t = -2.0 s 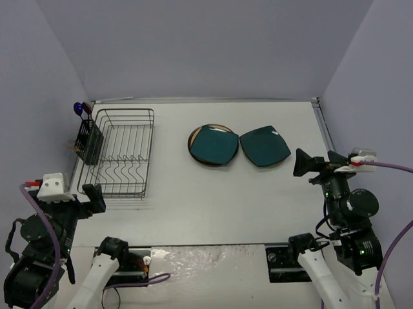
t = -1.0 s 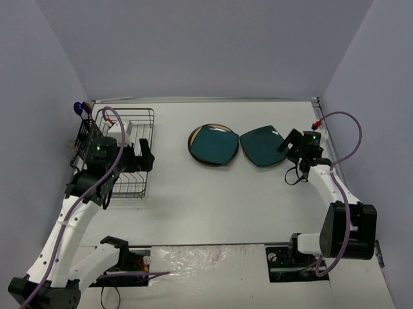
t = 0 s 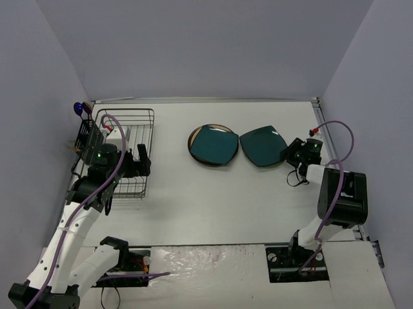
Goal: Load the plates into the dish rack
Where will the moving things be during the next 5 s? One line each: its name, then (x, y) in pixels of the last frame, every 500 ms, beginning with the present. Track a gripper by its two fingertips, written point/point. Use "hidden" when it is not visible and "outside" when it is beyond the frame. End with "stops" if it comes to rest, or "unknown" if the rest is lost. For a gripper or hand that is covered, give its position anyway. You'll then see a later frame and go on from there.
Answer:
dark teal square plate: (265, 146) (266, 145) (271, 149) (270, 153) (269, 153) (268, 152) (267, 150) (267, 147) (272, 150) (272, 155) (273, 156)
robot's right gripper: (282, 152)/(288, 156) (286, 152)/(289, 154) (290, 157)/(291, 159) (288, 163)/(290, 165) (286, 164)/(288, 167) (283, 164)/(287, 168) (280, 162)/(284, 166) (283, 161)/(284, 162) (287, 162)/(288, 163) (286, 168)/(287, 170) (288, 171)/(289, 172)

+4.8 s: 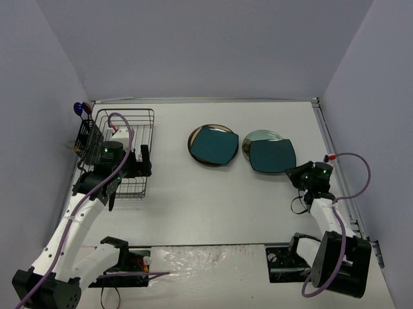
dark teal square plate: (273, 156) (273, 156) (271, 155) (270, 155) (270, 153) (268, 149) (252, 142) (230, 137) (216, 147) (210, 151) (209, 153)
robot's left gripper: (125, 164)/(150, 164) (125, 165)/(150, 165) (125, 165)/(150, 165) (125, 165)/(150, 165) (124, 165)/(150, 165) (126, 166)/(151, 165) (153, 153)/(173, 149) (176, 137)/(195, 134) (183, 144)/(201, 143) (190, 147)/(199, 147) (194, 152)/(200, 153)
robot's right gripper: (286, 170)/(287, 172) (288, 170)/(289, 172) (285, 167)/(290, 174) (281, 163)/(287, 172) (282, 162)/(284, 165) (284, 158)/(285, 159) (279, 147)/(280, 148) (250, 140)/(250, 141) (235, 145)/(235, 145) (231, 148)/(231, 148) (229, 149)/(229, 150)

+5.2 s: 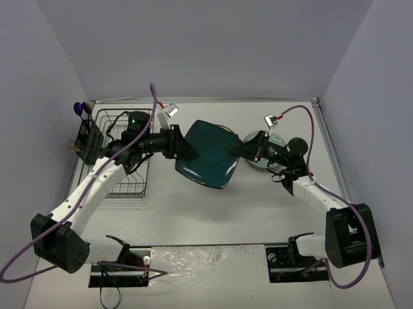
dark teal square plate: (209, 154) (203, 158) (158, 140) (138, 144) (116, 148) (94, 153) (96, 157) (96, 158) (94, 161) stops
robot's left gripper: (196, 154)/(198, 154) (191, 156)/(193, 157) (146, 141)/(150, 142) (89, 146)/(94, 147) (81, 142)/(85, 142) (86, 150)/(89, 151) (88, 156)/(92, 156) (84, 155)/(90, 155) (71, 154)/(94, 153) (73, 139)/(102, 132) (117, 158)/(141, 157)
robot's right gripper: (229, 150)/(229, 150) (226, 148)/(230, 147) (231, 152)/(245, 151) (237, 153)/(254, 150) (224, 168)/(241, 161) (224, 169)/(241, 162) (224, 169)/(241, 161) (224, 169)/(242, 161) (225, 170)/(244, 163) (224, 162)/(241, 164) (221, 160)/(230, 164)

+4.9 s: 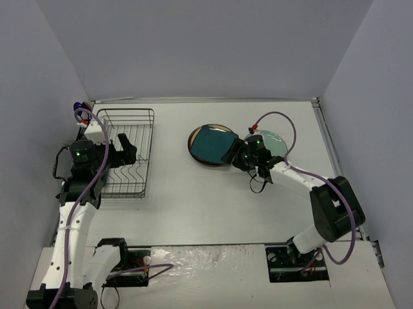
dark teal square plate: (214, 145) (214, 145) (216, 144) (231, 146) (235, 149) (235, 150) (236, 150) (236, 150) (235, 150) (234, 150) (224, 148)
robot's left gripper: (111, 150)/(135, 148) (116, 157)/(140, 156) (116, 157)/(140, 156) (116, 157)/(140, 156) (116, 158)/(140, 156) (117, 158)/(141, 156) (118, 159)/(142, 157) (119, 159)/(142, 157) (119, 159)/(142, 157) (119, 159)/(143, 158) (134, 149)/(156, 148)
robot's right gripper: (223, 159)/(233, 163) (222, 158)/(228, 162) (230, 157)/(232, 158) (248, 153)/(249, 154) (253, 162)/(254, 163) (251, 163)/(256, 168) (251, 154)/(262, 160) (248, 150)/(258, 156) (248, 150)/(252, 153) (250, 152)/(251, 153) (249, 146)/(249, 147)

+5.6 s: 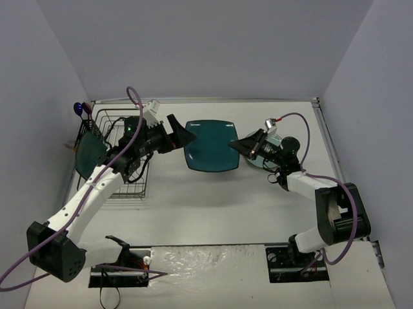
dark teal square plate: (211, 145) (212, 145) (212, 143) (198, 151) (133, 143) (97, 148) (100, 156) (103, 160) stops
robot's left gripper: (179, 142)/(196, 137) (193, 147)/(203, 143) (198, 141)/(200, 141) (185, 148)/(187, 148) (122, 138)/(126, 139) (86, 142)/(90, 142) (92, 148)/(95, 149) (97, 152)/(100, 153) (88, 149)/(104, 150) (71, 135)/(102, 131) (127, 154)/(149, 154)
robot's right gripper: (230, 143)/(230, 143) (230, 142)/(230, 143) (230, 141)/(230, 142) (228, 142)/(233, 146) (234, 150)/(246, 152) (233, 153)/(245, 155) (231, 155)/(242, 156) (231, 155)/(242, 156) (236, 157)/(251, 160) (264, 150)/(282, 160) (278, 154)/(290, 163)

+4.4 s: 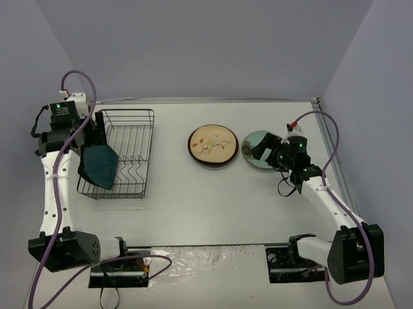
light green round plate with flower: (263, 149) (263, 149) (263, 149) (264, 149) (266, 150) (269, 155) (270, 157) (269, 156) (268, 154) (263, 147) (242, 138)
robot's left gripper: (74, 140)/(101, 138) (112, 147)/(137, 145) (130, 152)/(152, 152) (131, 153)/(153, 152) (131, 153)/(153, 152) (131, 153)/(153, 153) (131, 153)/(153, 153) (131, 154)/(153, 154) (131, 155)/(153, 154) (135, 156)/(155, 153) (172, 146)/(190, 142)
robot's right gripper: (252, 150)/(271, 157) (275, 154)/(290, 164) (281, 156)/(289, 162) (284, 158)/(285, 159) (286, 157)/(288, 158) (288, 165)/(289, 167) (288, 167)/(291, 171) (278, 162)/(286, 171) (279, 159)/(281, 161) (279, 155)/(280, 157) (261, 138)/(261, 140)

